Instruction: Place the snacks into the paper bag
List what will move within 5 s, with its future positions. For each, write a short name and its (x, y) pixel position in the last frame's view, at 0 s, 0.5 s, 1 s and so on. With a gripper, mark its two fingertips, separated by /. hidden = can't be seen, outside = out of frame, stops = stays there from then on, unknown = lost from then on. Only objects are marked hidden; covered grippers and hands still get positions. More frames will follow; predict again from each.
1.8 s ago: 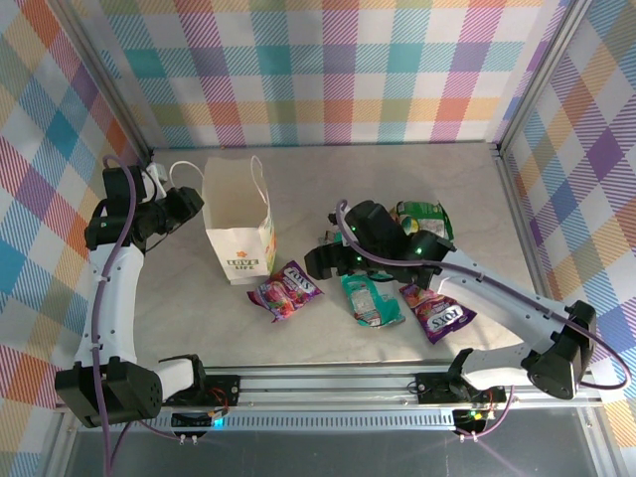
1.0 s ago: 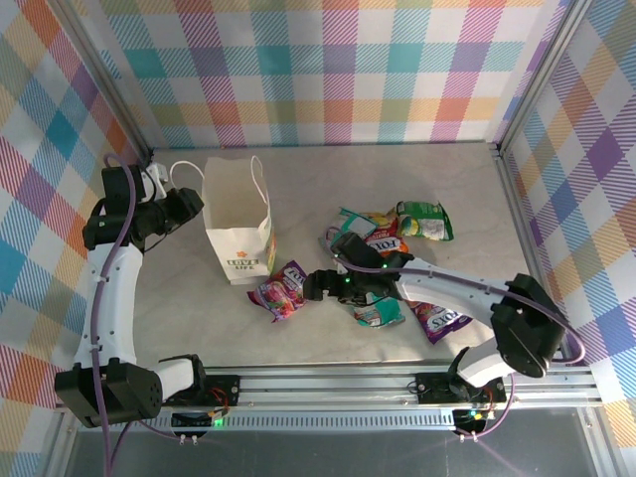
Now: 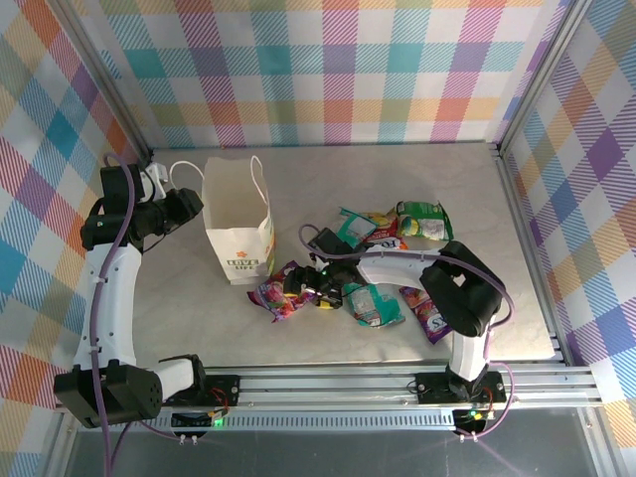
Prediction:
purple Fox's candy packet: (285, 291) (285, 291) (282, 290) (283, 290) (302, 285) (315, 275) (318, 254) (319, 225) (299, 210) (279, 195) (255, 181)
robot's left gripper: (190, 208)/(198, 203) (190, 209)/(198, 203) (189, 209)/(198, 203) (189, 209)/(198, 203) (189, 209)/(198, 203) (188, 203)/(197, 196) (191, 192)/(193, 190) (187, 191)/(191, 187) (179, 188)/(181, 186) (179, 192)/(179, 192) (177, 195)/(178, 195)
robot's right gripper: (288, 293)/(316, 303) (290, 289)/(314, 304) (286, 284)/(305, 297) (294, 285)/(300, 289) (314, 282)/(318, 283) (318, 268)/(322, 268) (322, 247)/(325, 247) (329, 221)/(332, 221) (325, 206)/(328, 205) (299, 190)/(302, 189) (266, 182)/(269, 180)

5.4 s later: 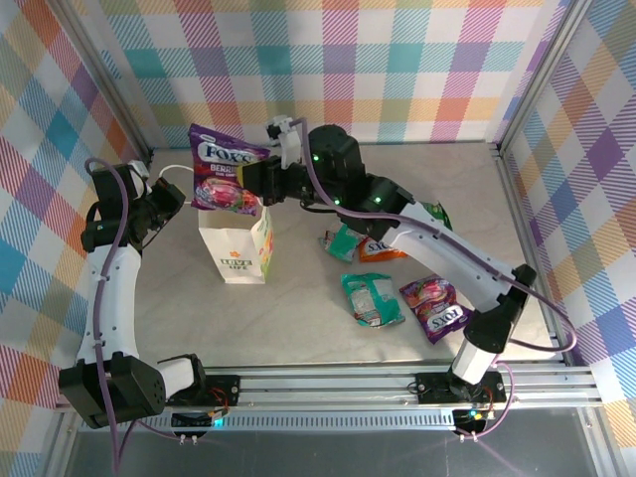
purple Fox's candy packet: (228, 170) (210, 162) (222, 171) (234, 179) (247, 185) (246, 190) (244, 203) (247, 212) stops
robot's right gripper: (238, 172)/(240, 171) (218, 163)/(221, 162) (220, 169)/(223, 169) (234, 177)/(237, 176) (249, 186)/(253, 185) (255, 190)/(259, 189) (248, 202)/(251, 202) (243, 202)/(254, 199) (240, 201)/(254, 198) (239, 198)/(254, 193) (264, 205)/(278, 200)

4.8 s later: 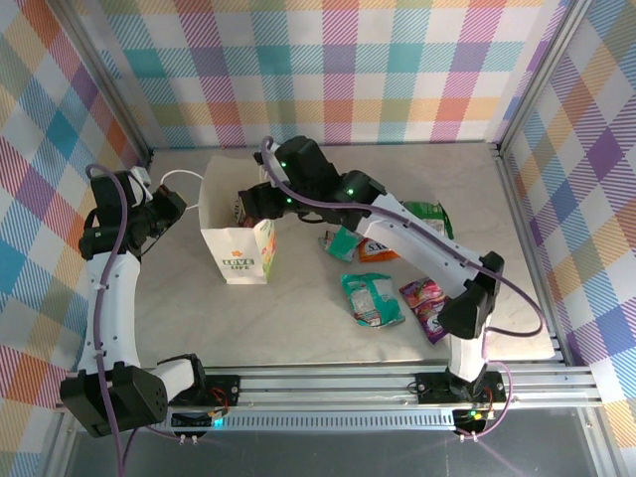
teal snack packet: (348, 234) (348, 234) (348, 234) (348, 234) (348, 234) (348, 234) (348, 234) (347, 233) (344, 231) (349, 233) (353, 222)
robot's left gripper: (181, 202)/(181, 202) (182, 206)/(182, 205) (182, 208)/(183, 207) (181, 209)/(182, 208) (181, 213)/(183, 211) stops
robot's right gripper: (246, 201)/(261, 195) (295, 197)/(310, 194) (356, 206)/(377, 209) (368, 223)/(390, 231) (355, 236)/(376, 246) (347, 244)/(367, 255) (339, 239)/(359, 250) (340, 241)/(353, 247) (342, 240)/(345, 241) (347, 241)/(348, 241) (350, 231)/(351, 231)

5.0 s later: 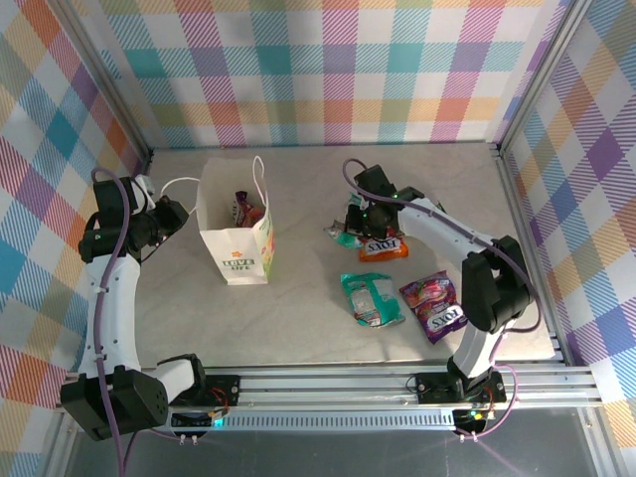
teal snack packet: (353, 222) (354, 208) (345, 198) (335, 189) (322, 178) (294, 166) (260, 164) (222, 171) (212, 179) (213, 182) (231, 180)
robot's left gripper: (180, 215)/(183, 213) (182, 214)/(187, 209) (187, 209)/(195, 201) (199, 209)/(207, 202) stops
robot's right gripper: (350, 231)/(351, 231) (353, 218)/(353, 219) (351, 216)/(352, 216) (342, 202)/(343, 203) (329, 196)/(330, 196) (306, 186)/(307, 186) (270, 183)/(271, 183) (236, 191)/(237, 190) (225, 198)/(225, 198) (223, 197)/(223, 197) (240, 195)/(241, 194)

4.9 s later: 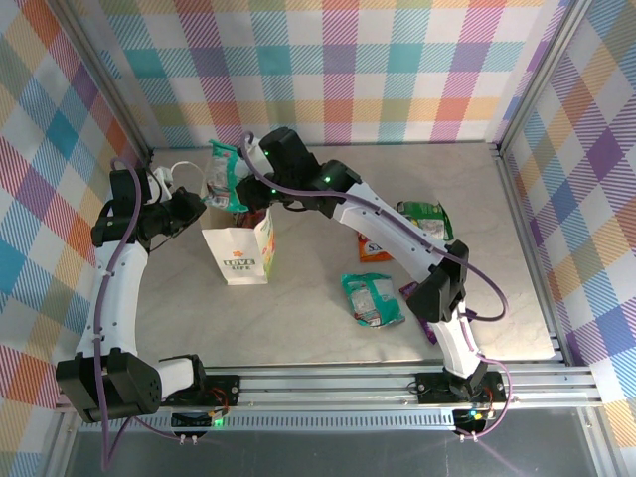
teal snack packet: (230, 179) (235, 186) (239, 196) (242, 206) (246, 217) stops
robot's left gripper: (202, 207)/(204, 205) (202, 207)/(204, 205) (202, 207)/(204, 205) (202, 207)/(204, 205) (202, 207)/(204, 205) (202, 207)/(204, 206) (202, 209)/(204, 207) (201, 212)/(204, 209) (200, 216)/(204, 214) stops
robot's right gripper: (238, 194)/(238, 193) (244, 200)/(245, 200) (249, 206)/(251, 205) (249, 207)/(253, 205) (252, 202)/(257, 199) (269, 203)/(277, 198) (320, 202)/(331, 198) (361, 223)/(376, 223) (375, 236)/(392, 243) (387, 238)/(405, 251) (397, 233)/(414, 252)

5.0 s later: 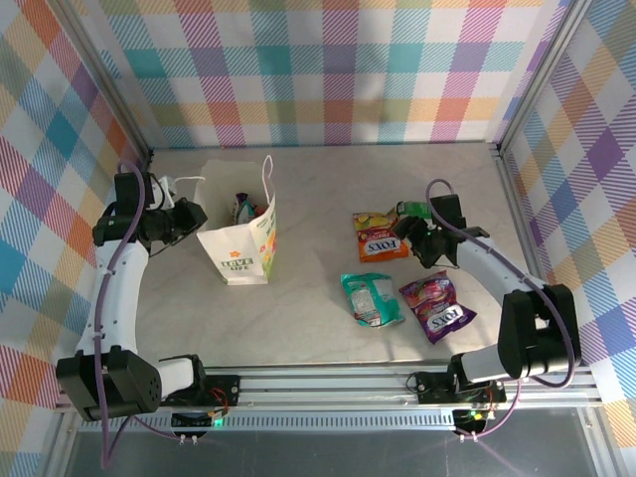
green snack packet: (423, 221) (423, 221) (422, 221) (421, 221) (421, 222) (425, 228) (425, 228) (424, 228) (408, 213) (377, 198) (345, 187)
robot's left gripper: (200, 220)/(204, 217) (200, 221)/(205, 218) (201, 221)/(205, 218) (202, 222)/(206, 219) (201, 222)/(205, 219) (201, 222)/(205, 219) (201, 222)/(206, 219) (201, 220)/(206, 217) (196, 212)/(203, 207) stops
robot's right gripper: (397, 233)/(414, 252) (403, 231)/(418, 251) (401, 223)/(414, 244) (400, 220)/(411, 240) (403, 226)/(408, 234) (409, 234)/(412, 239) (417, 239)/(420, 242) (415, 235)/(419, 237) (398, 227)/(402, 228) (375, 217)/(379, 217) (346, 217)/(350, 214)

